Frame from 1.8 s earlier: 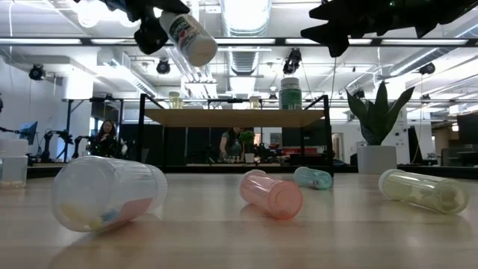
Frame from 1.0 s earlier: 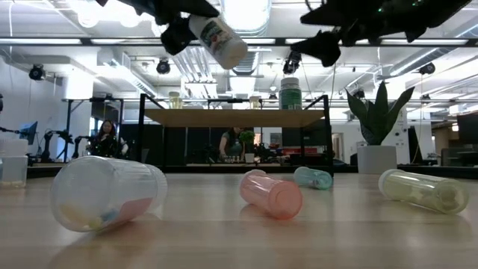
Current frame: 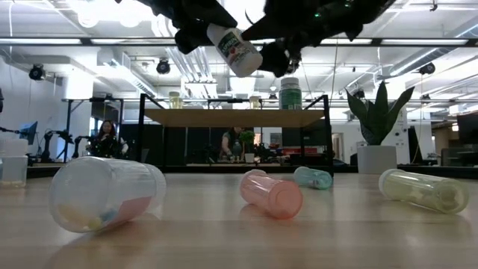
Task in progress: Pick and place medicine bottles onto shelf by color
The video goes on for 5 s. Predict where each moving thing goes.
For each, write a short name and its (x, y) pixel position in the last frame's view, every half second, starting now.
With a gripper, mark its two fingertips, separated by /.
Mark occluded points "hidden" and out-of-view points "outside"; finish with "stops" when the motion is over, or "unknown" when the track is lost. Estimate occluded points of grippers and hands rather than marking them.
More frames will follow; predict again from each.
white labelled supplement bottle: (236, 49) (237, 49) (237, 49) (256, 38) (284, 29) (297, 59) (292, 85) (290, 92) stops
robot's left gripper: (231, 40)/(233, 27) (232, 37)/(233, 24) (232, 37)/(233, 22) (224, 20)/outside outside (206, 2)/outside (206, 4)/outside (205, 5)/outside (205, 5)/outside (205, 9)/outside (197, 28)/(197, 8)
robot's right gripper: (240, 38)/(237, 64) (217, 50)/(217, 73) (220, 48)/(218, 62) (225, 47)/(223, 61) (273, 21)/(278, 30) (280, 65)/(289, 70) (275, 88)/(286, 93) (274, 91)/(288, 95) (277, 86)/(291, 90) (294, 66)/(308, 72) (305, 35)/(314, 46)

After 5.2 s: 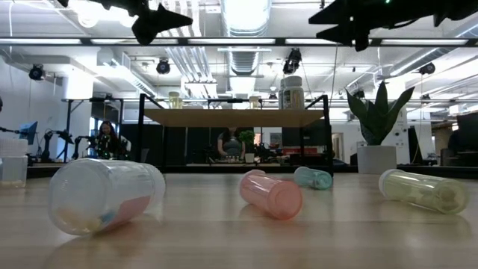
robot's left gripper: (190, 19)/outside (183, 45)/(181, 25) (172, 61)/(168, 43) (148, 75)/(143, 58) (103, 82)/(99, 65) (43, 92)/(38, 77) (26, 112)/(19, 101) (27, 118)/(17, 108) (30, 126)/(21, 118) (19, 133)/(3, 127) (29, 138)/(12, 135)
robot's right gripper: (308, 21)/(315, 35) (310, 11)/(314, 25) (315, 7)/(317, 22) (316, 9)/(315, 24) (320, 0)/(318, 17) outside/(319, 12) outside/(319, 11) outside/(319, 13) stops

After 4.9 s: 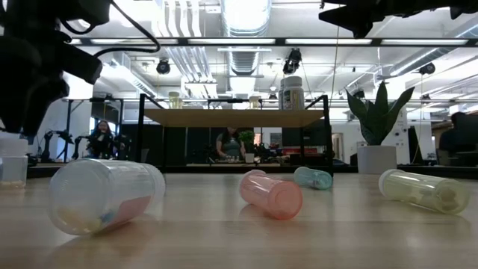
clear bottle with white cap: (13, 164) (10, 164) (11, 164) (39, 150) (107, 114) (175, 79) (231, 70) (255, 63) (254, 59) (254, 56) (253, 54)
robot's left gripper: (29, 134)/(13, 131) (21, 149)/(2, 148) (17, 151)/(4, 150) (15, 149)/(6, 148) (80, 109)/(74, 104) (174, 73)/(172, 67) (234, 66)/(232, 62) (247, 57)/(246, 53) (249, 50)/(247, 44) (249, 47)/(247, 42) (246, 49)/(244, 43)
robot's right gripper: outside/(318, 15) outside/(318, 16) outside/(318, 16) outside/(318, 16) outside/(318, 16) outside/(317, 15) outside/(319, 9) outside/(317, 14) (285, 21)/(286, 34) (253, 44)/(253, 59) (251, 50)/(251, 60)

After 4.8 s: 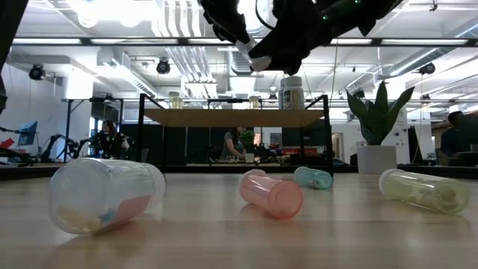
clear bottle with white cap: (253, 54) (253, 55) (254, 55) (255, 55) (273, 49) (282, 61) (289, 73) (290, 81) (290, 85) (288, 82) (289, 76)
robot's left gripper: (246, 49)/(244, 44) (246, 49)/(244, 43) (247, 48)/(245, 42) (243, 36)/(239, 25) (228, 0)/outside outside outside outside (207, 1)/outside stops
robot's right gripper: (248, 55)/(249, 66) (253, 51)/(253, 58) (253, 53)/(254, 60) (254, 52)/(254, 59) (271, 47)/(274, 52) (291, 59)/(295, 63) (281, 72)/(286, 76) (282, 82)/(288, 84) (283, 93)/(289, 96) (280, 92)/(285, 96) (285, 74)/(290, 78)

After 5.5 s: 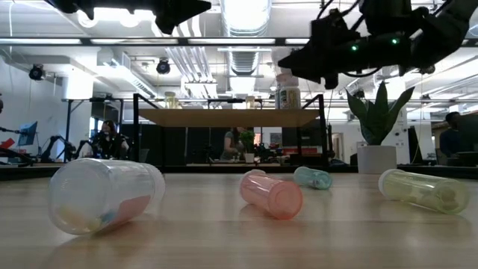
clear bottle with white cap: (282, 64) (283, 82) (282, 93) stops
robot's left gripper: (208, 4)/outside (212, 11)/outside (210, 21)/(208, 7) (208, 21)/(207, 7) (206, 25)/(205, 10) (175, 48)/(171, 27) (165, 87)/(161, 63) (144, 125)/(126, 93) outside outside outside
robot's right gripper: (278, 64)/(282, 70) (271, 81)/(280, 82) (273, 98)/(283, 100) (274, 92)/(286, 93) (288, 69)/(304, 73) (314, 28)/(324, 37) (312, 34)/(321, 42) stops

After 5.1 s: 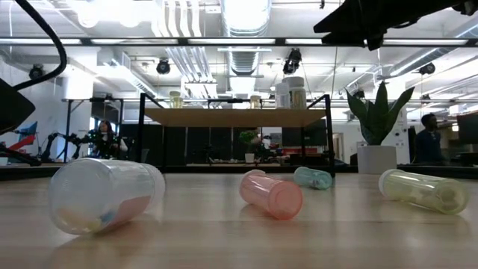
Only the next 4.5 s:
pink pill vial: hidden hidden (128, 93) (164, 68) (175, 95) stops
robot's left gripper: outside outside (136, 89)/(141, 80) (163, 60)/(168, 57) (173, 85)/(179, 86) (171, 87)/(177, 89) (166, 83)/(177, 85) (161, 61)/(168, 54) (168, 25)/(166, 11) (163, 19)/(161, 8)
robot's right gripper: (313, 30)/(320, 41) (314, 29)/(320, 40) (313, 29)/(320, 40) (313, 31)/(320, 42) (314, 33)/(320, 43) (314, 34)/(320, 44) (314, 34)/(320, 44) (314, 37)/(321, 46) (312, 30)/(318, 40) (305, 11)/(313, 21)

